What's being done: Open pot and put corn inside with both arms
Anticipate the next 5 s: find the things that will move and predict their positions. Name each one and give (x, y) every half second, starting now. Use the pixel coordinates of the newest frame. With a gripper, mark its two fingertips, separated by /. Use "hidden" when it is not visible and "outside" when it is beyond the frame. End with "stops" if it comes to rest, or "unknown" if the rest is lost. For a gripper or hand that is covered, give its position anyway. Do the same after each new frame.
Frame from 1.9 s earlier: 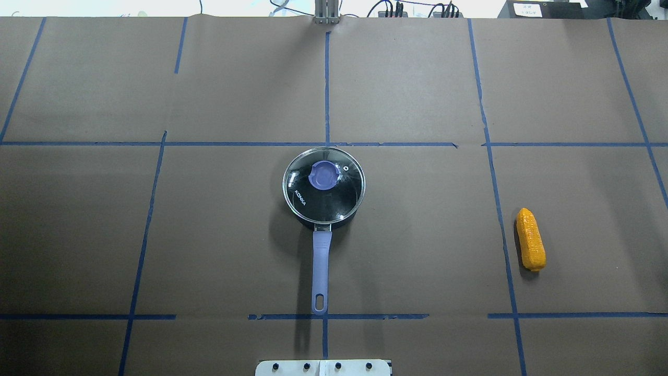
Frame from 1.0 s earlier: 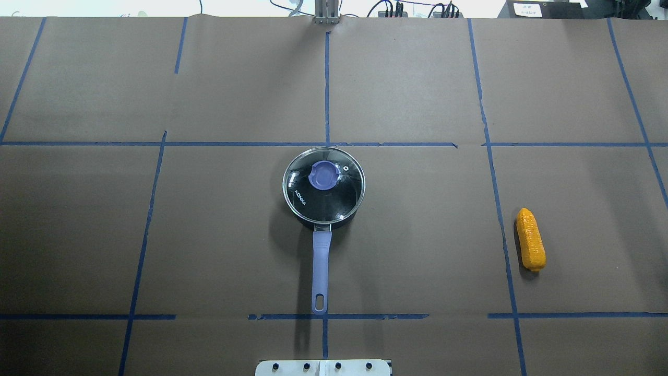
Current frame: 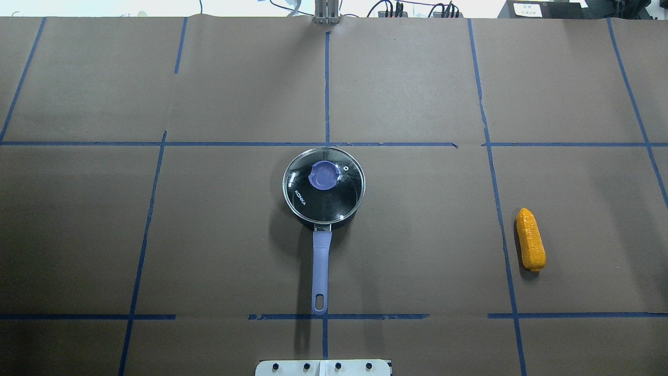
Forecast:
glass lid with blue knob: (324, 185) (324, 185) (324, 185) (324, 185) (324, 185) (324, 185) (324, 185) (325, 185) (323, 181) (270, 185) (213, 197)
robot's left gripper: outside outside outside (86, 157)/(130, 157) (217, 192)/(265, 191) (289, 176)/(334, 173) (302, 179)/(346, 177) (306, 180)/(345, 179) (309, 177)/(339, 176) (257, 178)/(289, 178) (185, 193)/(215, 196)

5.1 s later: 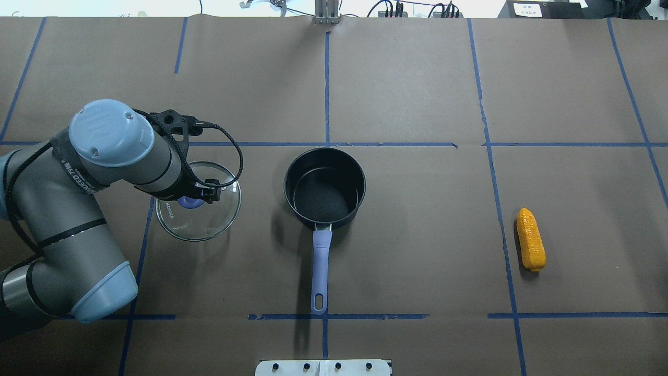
glass lid with blue knob: (197, 201) (193, 211) (191, 217) stops
yellow corn cob: (530, 239) (530, 239) (530, 239) (530, 239) (530, 239) (530, 239) (529, 239) (511, 232) (440, 212) (352, 193) (324, 191)
robot's left gripper: (179, 196)/(209, 199) (171, 207)/(199, 209) (172, 211)/(200, 212) (139, 191)/(179, 191) (100, 177)/(143, 175) (91, 173)/(134, 171) stops
robot's right gripper: outside outside outside (655, 178)/outside (573, 195)/(608, 198) (524, 223)/(561, 227) (509, 239)/(544, 242) (514, 238)/(530, 239) (433, 212)/(449, 214) (335, 185)/(352, 190) (316, 185)/(333, 190)

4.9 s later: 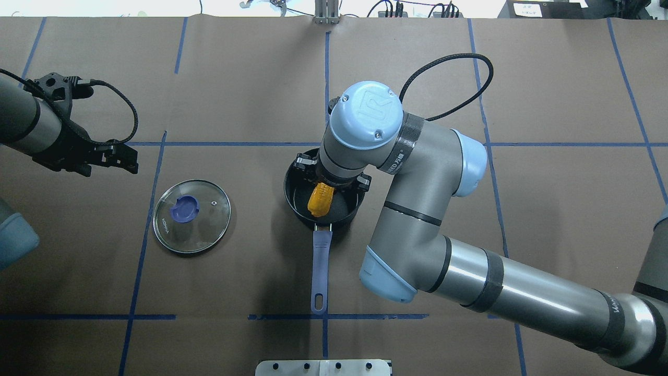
robot's left gripper: (91, 171)/(135, 169) (91, 172)/(134, 169) (75, 171)/(118, 171) outside/(29, 162) outside outside outside outside outside stops
robot's right gripper: (318, 184)/(334, 189) (315, 186)/(333, 192) (340, 175)/(381, 188) (511, 142)/(553, 150) outside outside outside outside outside outside outside

